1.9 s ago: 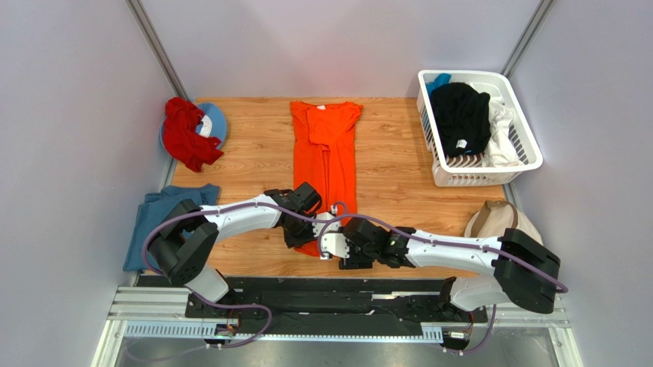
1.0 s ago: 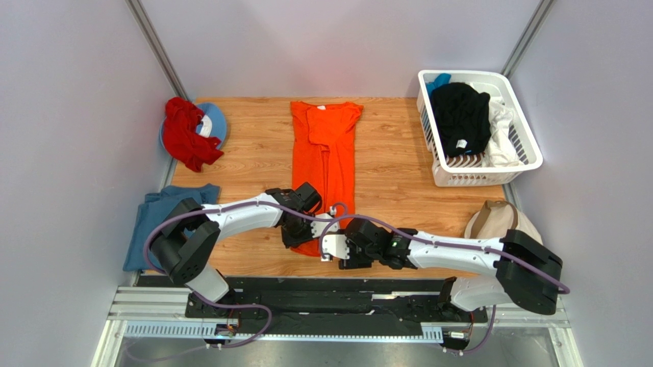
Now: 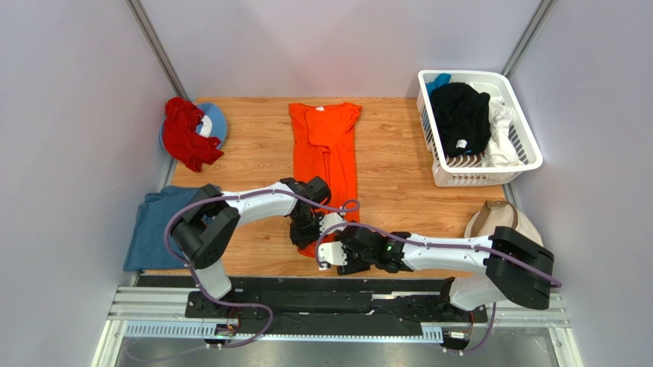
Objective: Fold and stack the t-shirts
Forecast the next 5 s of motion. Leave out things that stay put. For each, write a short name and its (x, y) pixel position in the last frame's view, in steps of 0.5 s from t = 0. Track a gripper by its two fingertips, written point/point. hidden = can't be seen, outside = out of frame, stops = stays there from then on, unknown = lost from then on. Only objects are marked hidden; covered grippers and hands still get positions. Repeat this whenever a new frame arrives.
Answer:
orange t-shirt: (326, 177) (326, 177) (326, 177) (326, 171) (325, 162) (324, 155) (324, 152) stops
left gripper: (299, 249)/(307, 245) (301, 249)/(305, 247) (300, 249)/(304, 247) (299, 233)/(303, 231) (299, 211)/(303, 209) (299, 188)/(303, 186) (300, 173)/(304, 172) (300, 164)/(304, 163) (298, 162)/(302, 161) stops
right gripper: (339, 272)/(343, 258) (343, 268)/(344, 263) (344, 264)/(345, 259) (344, 257)/(345, 253) (340, 236)/(341, 231) (338, 207)/(339, 203) (334, 185)/(335, 180) (331, 170)/(332, 166) stops

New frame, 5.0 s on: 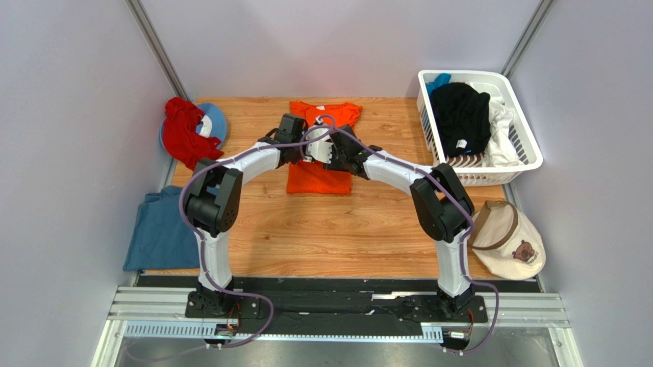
left gripper: (295, 161)/(301, 159) (293, 158)/(307, 152) (286, 172)/(301, 164) (283, 191)/(299, 182) (281, 193)/(298, 183) (282, 191)/(298, 183) (284, 192)/(297, 186) (284, 195)/(295, 191) (285, 196)/(293, 193) stops
right gripper: (329, 169)/(331, 163) (333, 166)/(339, 155) (334, 181)/(342, 168) (332, 198)/(340, 184) (329, 201)/(337, 187) (324, 204)/(331, 190) (323, 205)/(330, 192) (323, 206)/(328, 194) (323, 206)/(328, 196) stops

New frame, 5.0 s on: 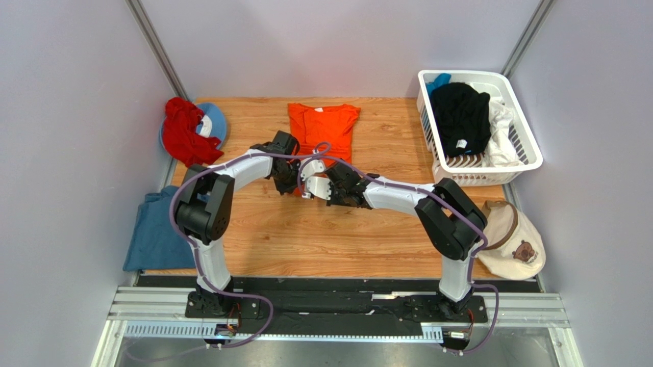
orange t-shirt: (321, 150) (321, 160) (324, 177) (325, 186) (322, 184) (323, 181) (324, 179) (322, 171) stops
left gripper: (285, 194)/(289, 193) (283, 203)/(287, 201) (278, 217)/(282, 214) (276, 216)/(280, 214) (283, 191)/(287, 189) (294, 160)/(298, 158) (299, 153)/(303, 151) (299, 148)/(303, 146) (292, 154)/(305, 146) (279, 156)/(292, 134) (281, 173)/(292, 144)
right gripper: (328, 204)/(329, 200) (328, 211)/(329, 207) (325, 235)/(326, 231) (323, 244)/(324, 240) (328, 220)/(329, 216) (334, 185)/(336, 181) (337, 176)/(339, 172) (337, 169)/(339, 165) (335, 168)/(343, 158) (336, 161)/(355, 172) (326, 152)/(349, 167)

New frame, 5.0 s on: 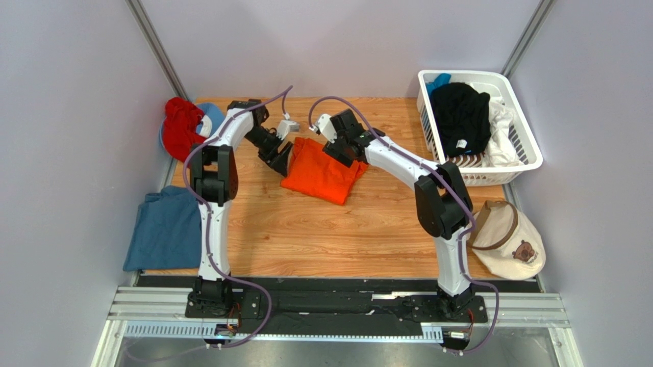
orange t-shirt: (322, 171) (322, 171) (322, 171) (323, 173) (325, 174) (322, 178) (300, 186) (257, 199) (223, 216) (191, 223) (183, 227)
left gripper: (282, 174)/(292, 145) (286, 173)/(295, 144) (293, 176)/(303, 146) (301, 177)/(310, 150) (303, 179)/(310, 159) (299, 180)/(303, 172) (275, 182)/(279, 178) (233, 191)/(237, 187) (194, 208)/(198, 205) (164, 210)/(168, 207) (152, 210)/(157, 207)
right gripper: (325, 151)/(348, 166) (324, 156)/(347, 172) (325, 163)/(349, 177) (325, 163)/(349, 177) (326, 164)/(350, 179) (330, 165)/(353, 179) (337, 164)/(361, 179) (342, 172)/(367, 187) (344, 177)/(369, 190) (342, 179)/(368, 192) (341, 182)/(367, 195)

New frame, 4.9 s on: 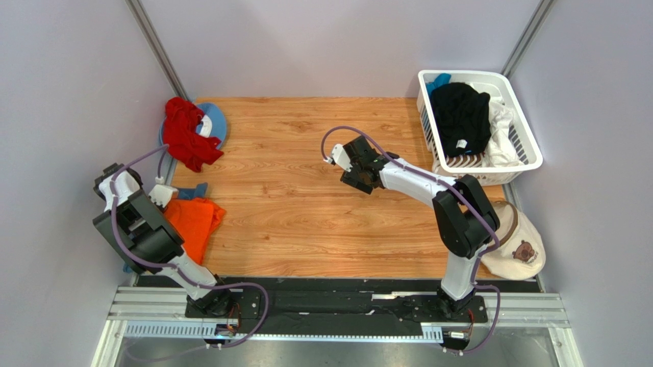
orange t-shirt: (185, 227) (178, 225) (165, 215) (168, 222) (165, 227) (161, 228) (161, 228) (160, 228) (160, 229) (168, 226) (175, 229)
left gripper: (156, 212)/(160, 209) (142, 205)/(146, 202) (125, 188)/(129, 185) (137, 205)/(141, 202) (139, 213)/(145, 208) (145, 222)/(158, 209) (167, 233)/(185, 217) (174, 239)/(190, 225) (172, 237)/(184, 227) (171, 230)/(180, 225) (178, 239)/(191, 235)
right gripper: (342, 180)/(367, 194) (340, 185)/(366, 197) (338, 189)/(365, 202) (338, 189)/(365, 202) (337, 190)/(365, 202) (339, 191)/(368, 203) (342, 188)/(371, 202) (344, 194)/(372, 208) stops

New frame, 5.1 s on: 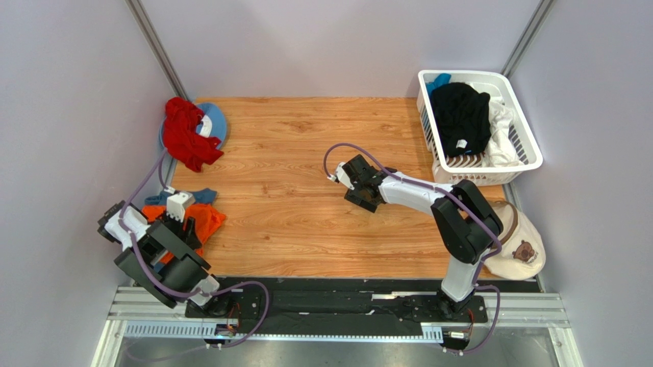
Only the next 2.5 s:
left gripper: (181, 243)/(196, 240) (173, 243)/(191, 230) (166, 237)/(183, 219) (156, 231)/(173, 215) (188, 187)/(202, 175) (221, 153)/(235, 143)
right gripper: (345, 198)/(373, 212) (345, 199)/(373, 213) (345, 197)/(373, 212) (348, 181)/(372, 200) (362, 148)/(399, 127) (373, 120)/(414, 107)

